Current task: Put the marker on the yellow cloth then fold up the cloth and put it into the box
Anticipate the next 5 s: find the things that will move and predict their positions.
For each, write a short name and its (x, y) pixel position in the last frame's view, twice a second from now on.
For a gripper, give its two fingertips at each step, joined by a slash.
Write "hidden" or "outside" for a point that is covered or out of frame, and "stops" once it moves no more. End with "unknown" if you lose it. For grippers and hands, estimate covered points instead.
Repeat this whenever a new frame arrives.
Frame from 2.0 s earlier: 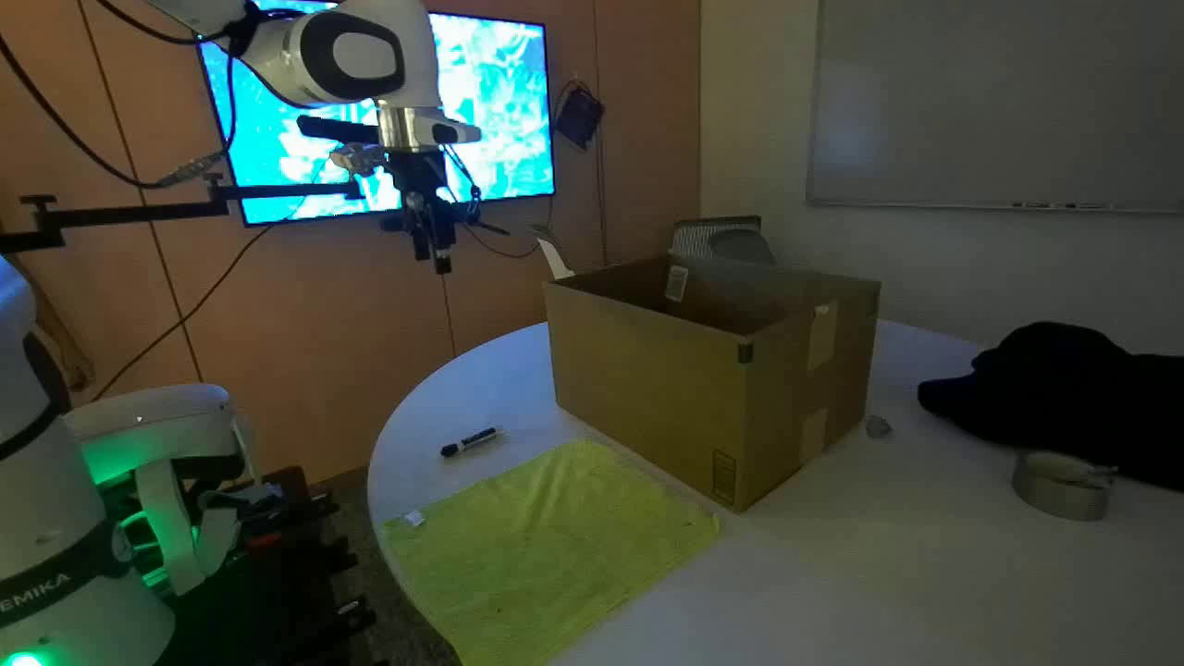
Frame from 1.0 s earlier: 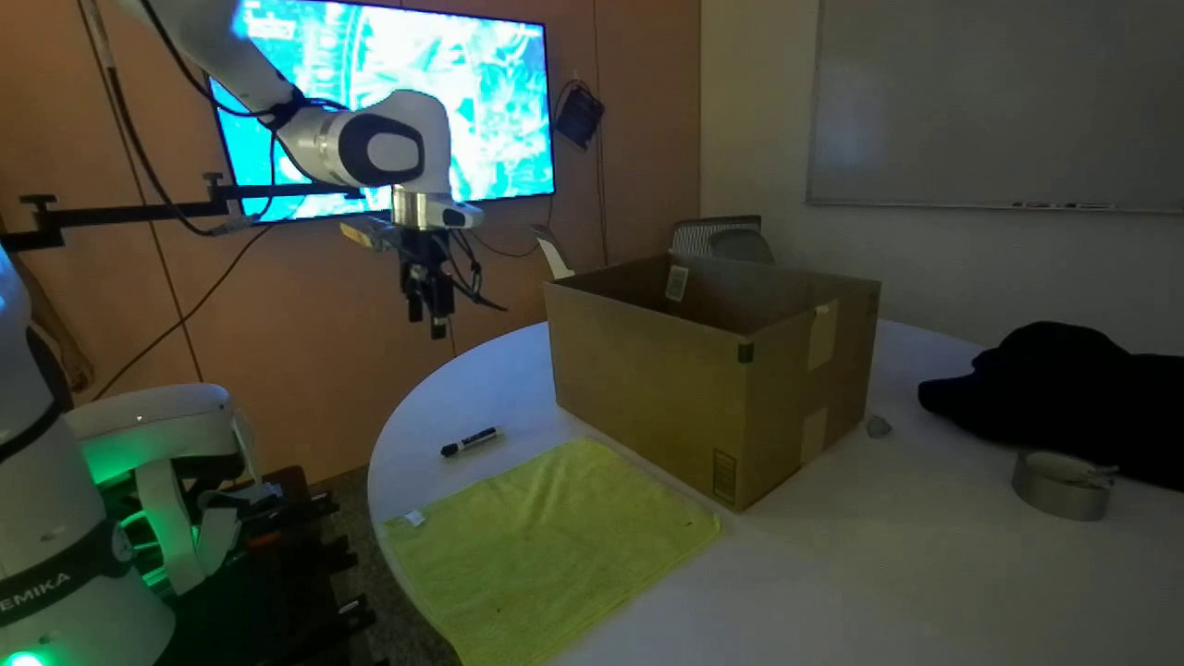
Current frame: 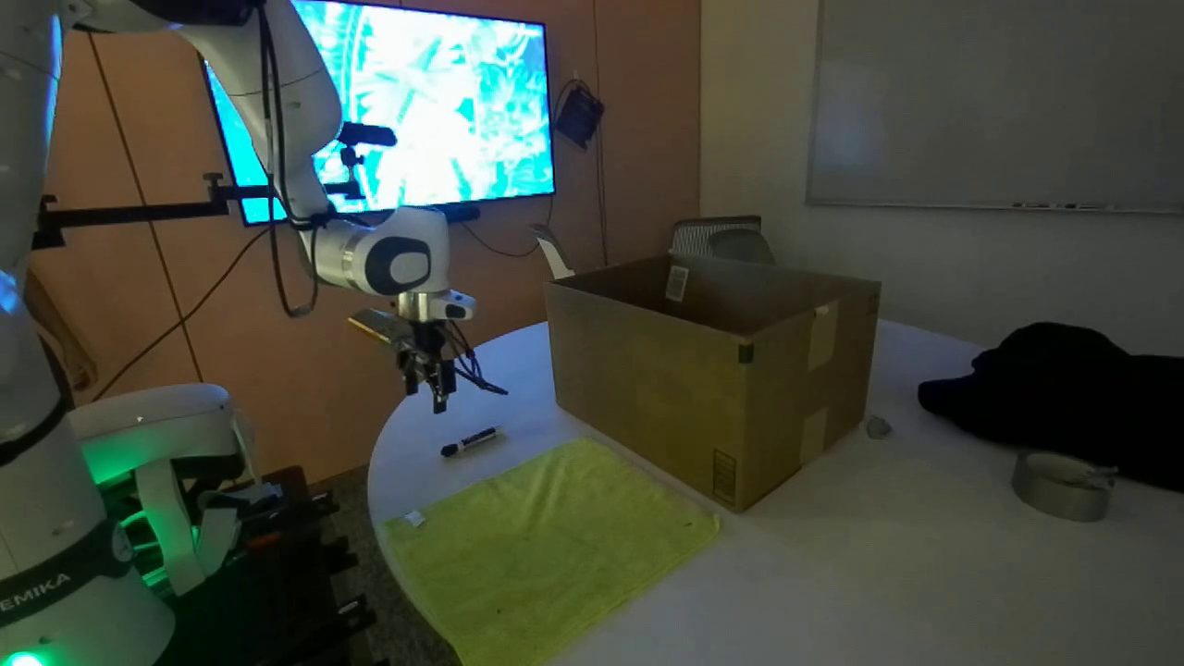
black and white marker: (472, 442) (472, 442) (472, 442) (471, 441) (469, 440) (477, 438) (502, 437) (524, 455) (542, 479) (549, 502) (537, 532)
gripper: (440, 410)/(413, 394) (466, 428)/(439, 412) (476, 440)/(450, 423) (475, 448)/(452, 432) (473, 444)/(464, 438) (477, 443)/(471, 439) (507, 442)/(501, 437) (530, 464)/(526, 459) (547, 489)/(543, 484) (556, 513)/(552, 508) (539, 539)/(535, 534)

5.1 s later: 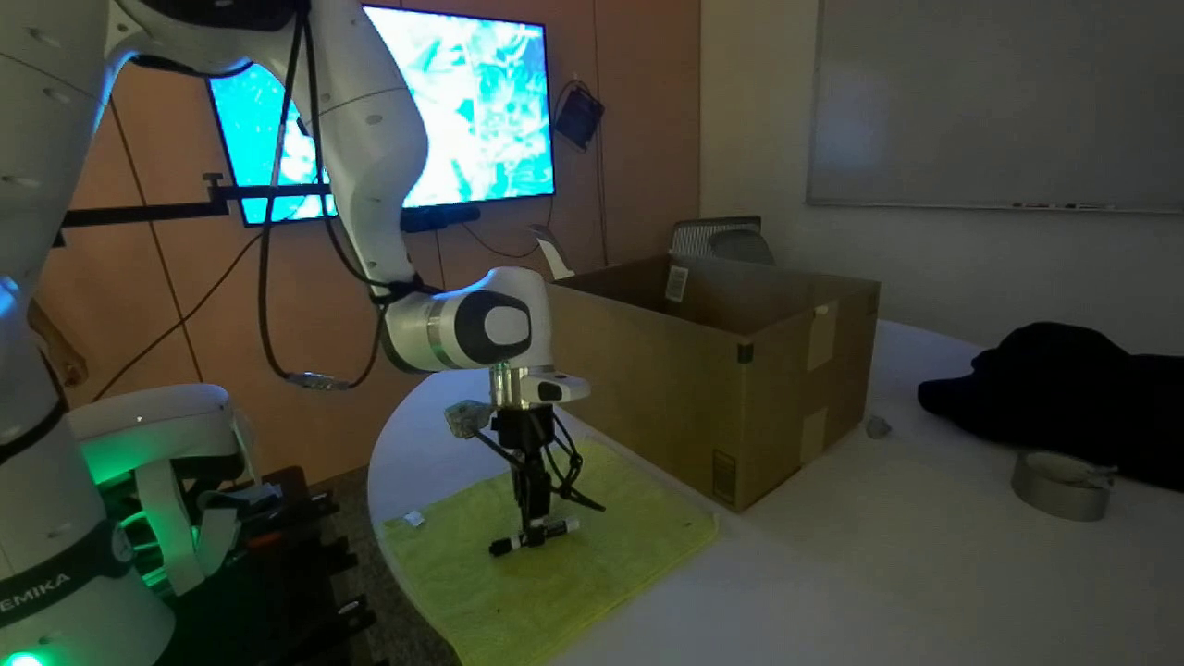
black and white marker: (535, 537) (522, 523) (520, 518) (520, 518) (520, 518) (520, 518) (520, 517) (518, 512) (512, 503) stops
yellow cloth: (540, 544) (531, 539) (531, 538) (531, 538) (531, 538) (531, 538) (531, 536) (530, 529) stops
gripper: (537, 542)/(532, 535) (533, 544)/(520, 525) (536, 495)/(522, 481) (515, 465)/(500, 452) (497, 484)/(479, 466) (499, 496)/(480, 474) (500, 495)/(480, 473) (500, 482)/(490, 473) (497, 474)/(494, 471) (506, 458)/(503, 455) (512, 465)/(510, 461)

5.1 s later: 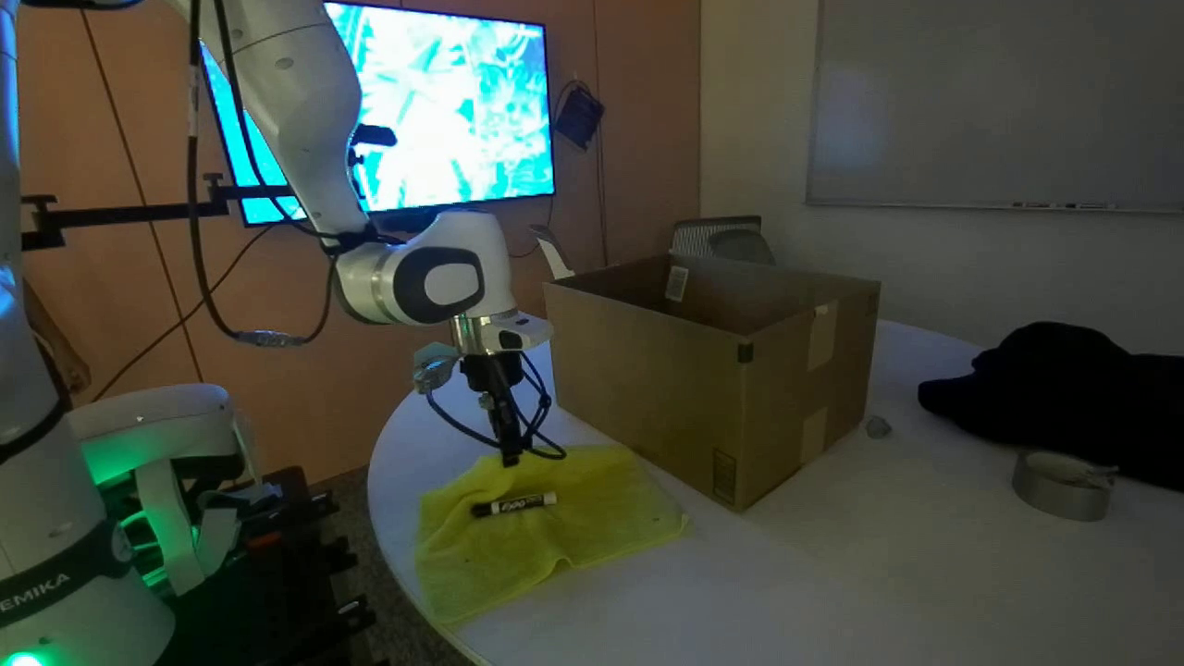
gripper: (513, 467)/(511, 464) (515, 493)/(516, 488) (510, 509)/(515, 490) (484, 519)/(493, 487) (464, 529)/(469, 490) (460, 531)/(462, 489) (413, 547)/(401, 512) (419, 557)/(387, 526) (436, 575)/(399, 543) (446, 586)/(411, 551) (448, 580)/(427, 556)

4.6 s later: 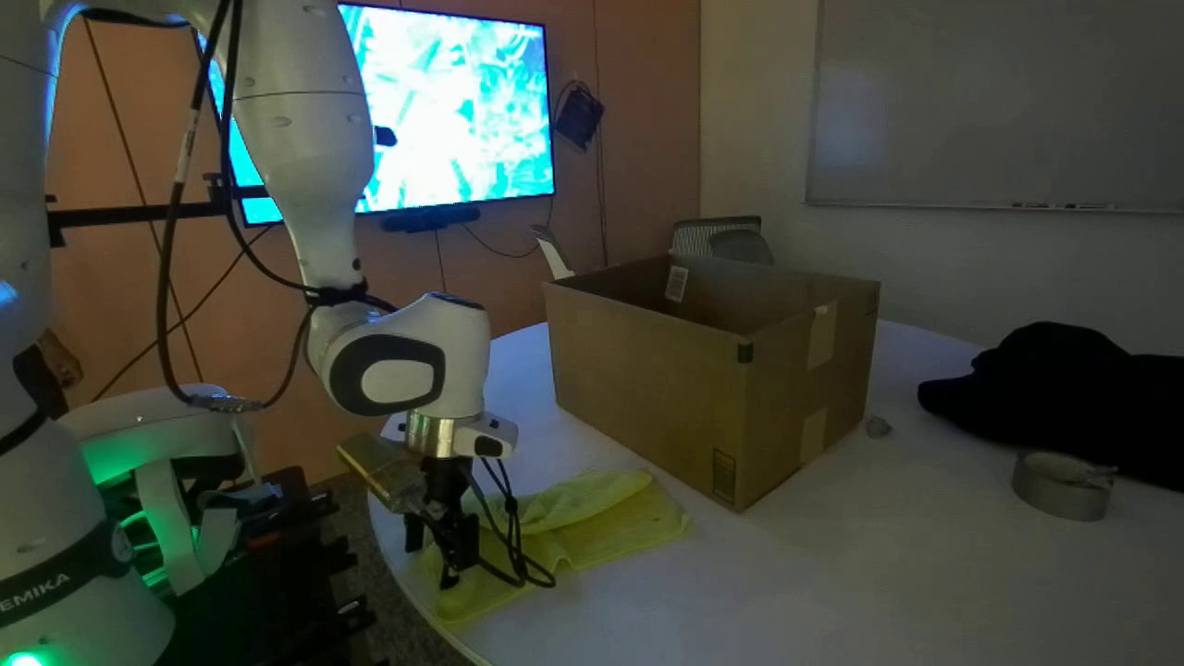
yellow cloth: (533, 537) (538, 535) (548, 530) (558, 524) (577, 503) (598, 495) (616, 490) (618, 501) stops
gripper: (450, 586)/(415, 551) (446, 578)/(429, 558) (439, 566)/(438, 565) (460, 525)/(460, 525) (503, 456)/(503, 456) (556, 416)/(556, 416) (607, 430)/(607, 430) (598, 475)/(600, 470) (592, 471)/(602, 449) (576, 423)/(583, 397) (566, 416)/(558, 395)

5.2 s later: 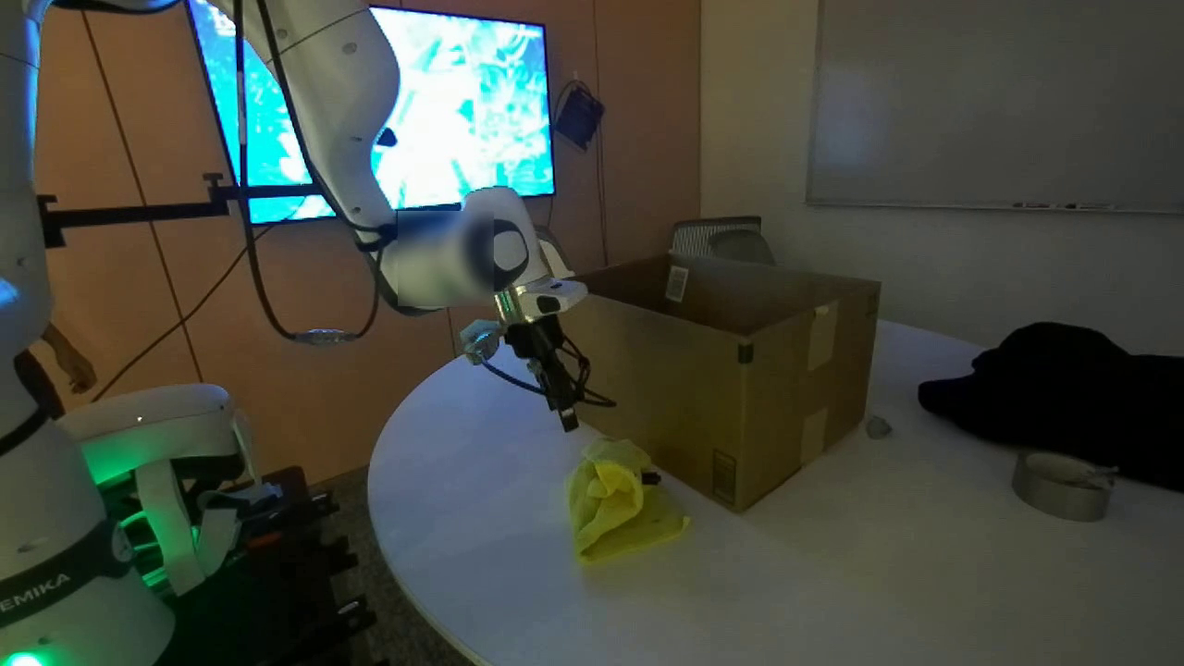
black and white marker: (622, 477) (622, 477) (622, 477) (621, 478) (618, 480) (615, 482) (617, 485) (620, 488) (620, 481) (610, 429) (607, 371)
yellow cloth: (618, 503) (618, 503) (618, 504) (617, 506) (614, 508) (612, 510) (612, 511) (612, 512) (610, 504) (596, 457) (590, 403)
gripper: (573, 427)/(557, 408) (621, 442)/(589, 425) (627, 452)/(591, 434) (616, 472)/(582, 449) (598, 503)/(567, 475) (594, 518)/(562, 489) (597, 519)/(569, 486) (598, 522)/(582, 498) (591, 518)/(588, 513) (579, 484)/(579, 484) (582, 400)/(582, 399)

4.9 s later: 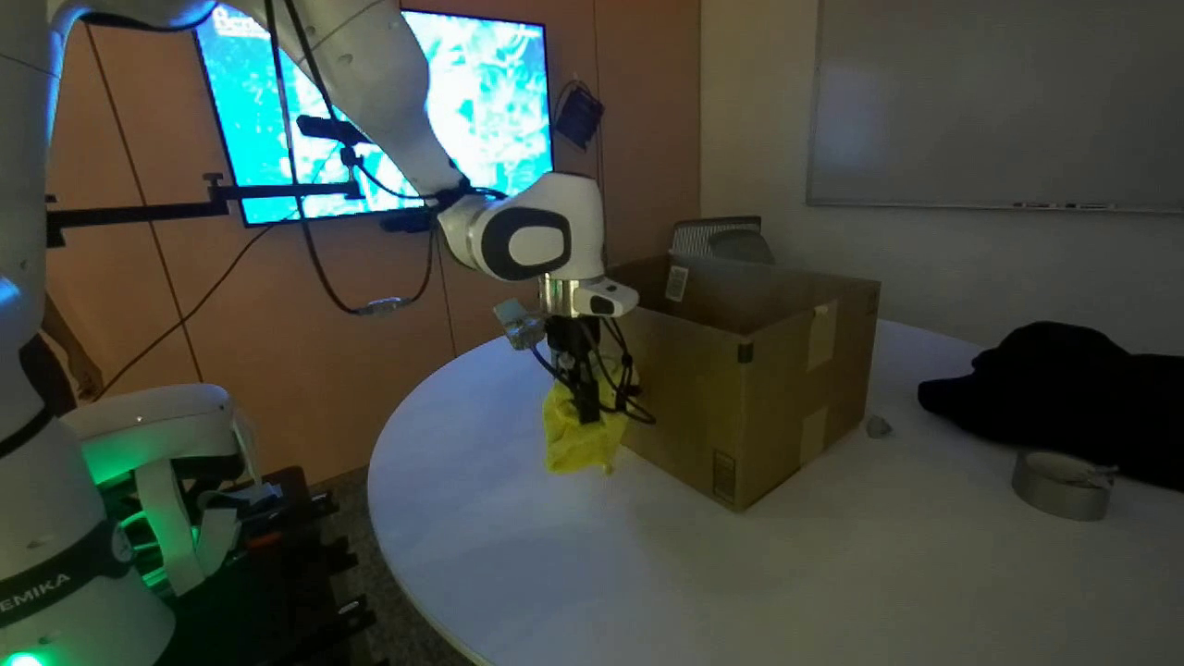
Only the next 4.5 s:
black and white marker: (603, 390) (619, 319) (634, 249) (661, 243) hidden hidden hidden hidden hidden hidden
yellow cloth: (585, 422) (606, 349) (628, 277) (654, 266) (685, 303) hidden hidden hidden hidden hidden
gripper: (578, 426)/(577, 425) (592, 327)/(592, 327) (619, 265)/(619, 265) (652, 280)/(651, 279) (673, 311)/(666, 301) (677, 307)/(661, 292) (658, 265)/(637, 256) (573, 245)/(556, 241) (483, 275)/(478, 267) (459, 314)/(454, 300)

